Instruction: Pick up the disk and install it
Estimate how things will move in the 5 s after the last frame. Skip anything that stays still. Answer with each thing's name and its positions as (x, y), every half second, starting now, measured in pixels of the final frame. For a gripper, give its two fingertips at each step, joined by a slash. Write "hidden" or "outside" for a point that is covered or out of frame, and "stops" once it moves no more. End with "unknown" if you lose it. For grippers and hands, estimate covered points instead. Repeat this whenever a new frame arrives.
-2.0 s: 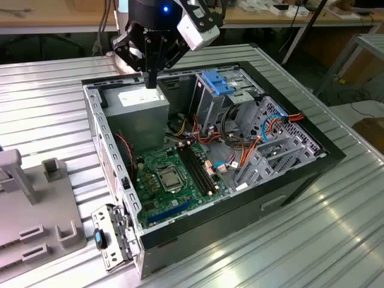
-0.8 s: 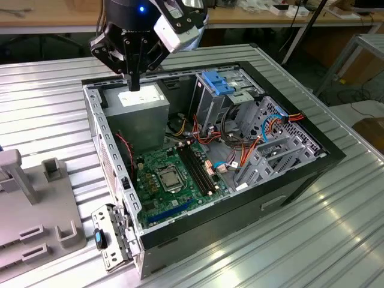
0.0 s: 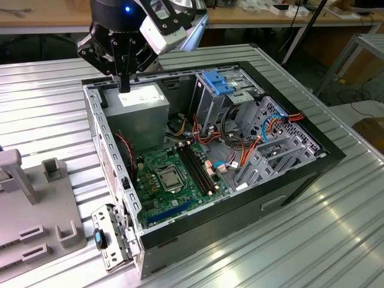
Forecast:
gripper: (126, 91)/(126, 91) (121, 92)/(121, 92) (114, 93)/(114, 93) (109, 94)/(108, 94) (103, 95)/(102, 95) (97, 96)/(97, 96) (91, 97)/(91, 97) (84, 98)/(84, 98) (76, 99)/(75, 99) (67, 101)/(66, 101) (55, 103)/(55, 103)

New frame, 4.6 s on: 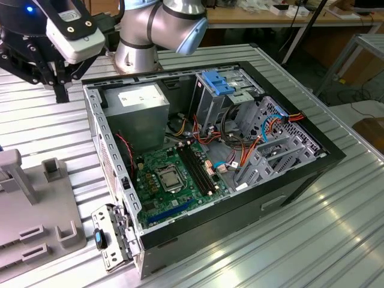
gripper: (65, 101)/(64, 101) (52, 103)/(52, 103) (32, 107)/(32, 107) (25, 108)/(24, 108) (18, 109)/(17, 109) (6, 110)/(5, 110) outside outside outside outside outside

